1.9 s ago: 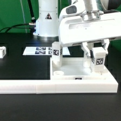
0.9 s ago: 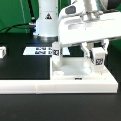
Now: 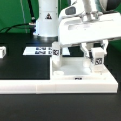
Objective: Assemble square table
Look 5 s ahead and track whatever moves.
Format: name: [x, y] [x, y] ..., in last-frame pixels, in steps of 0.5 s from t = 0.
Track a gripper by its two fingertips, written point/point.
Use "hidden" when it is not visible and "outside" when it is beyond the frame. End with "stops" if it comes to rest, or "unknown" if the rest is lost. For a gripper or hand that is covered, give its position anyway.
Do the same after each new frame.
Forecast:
gripper: [92, 58]/[101, 57] [87, 52]/[108, 48] [86, 51]/[107, 47] [91, 50]/[113, 45] [89, 48]/[110, 43] [89, 49]/[110, 44] [89, 49]/[111, 46] [87, 51]/[109, 49] [85, 54]/[107, 52] [86, 57]/[108, 55] [92, 56]/[102, 55]

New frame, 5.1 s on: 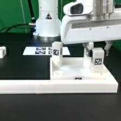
gripper: [92, 56]/[102, 55] [92, 56]/[102, 56] [91, 56]/[101, 56] [94, 55]/[101, 57] [94, 55]/[102, 57] [88, 56]/[108, 57] [85, 59]/[109, 57] [87, 60]/[109, 56] [93, 59]/[103, 57] [93, 59]/[103, 58] [92, 58]/[102, 58]

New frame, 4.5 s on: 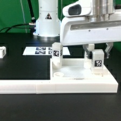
gripper: [93, 59]/[103, 58] [92, 58]/[102, 58] [95, 57]/[102, 59] [91, 56]/[107, 60] [89, 57]/[112, 58] [90, 58]/[113, 56] [89, 59]/[111, 56] [93, 59]/[104, 57] [93, 59]/[103, 58] [92, 59]/[102, 59] [91, 58]/[100, 59]

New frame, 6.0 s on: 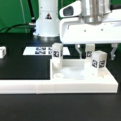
gripper: [86, 58]/[109, 59] [87, 59]/[111, 57] [89, 61]/[110, 57] [94, 60]/[104, 59] [93, 60]/[103, 59] [92, 60]/[102, 60] [93, 59]/[100, 61] [88, 58]/[108, 61] [87, 59]/[111, 60] [90, 60]/[112, 58] [90, 61]/[109, 58]

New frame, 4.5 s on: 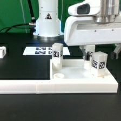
gripper: [90, 60]/[112, 58] [90, 61]/[109, 58] [95, 60]/[104, 59] [94, 60]/[104, 60] [94, 59]/[104, 60] [95, 59]/[102, 61] [90, 58]/[108, 62] [87, 60]/[110, 61] [87, 61]/[110, 60] [88, 61]/[110, 59] [91, 62]/[105, 60]

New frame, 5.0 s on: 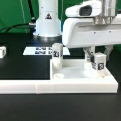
gripper: [91, 62]/[105, 60] [93, 61]/[103, 61] [94, 61]/[104, 61] [96, 60]/[104, 62] [97, 60]/[103, 62] [95, 59]/[106, 63] [89, 60]/[111, 62] [87, 60]/[111, 60] [89, 61]/[108, 59] [93, 60]/[103, 60] [93, 60]/[103, 60]

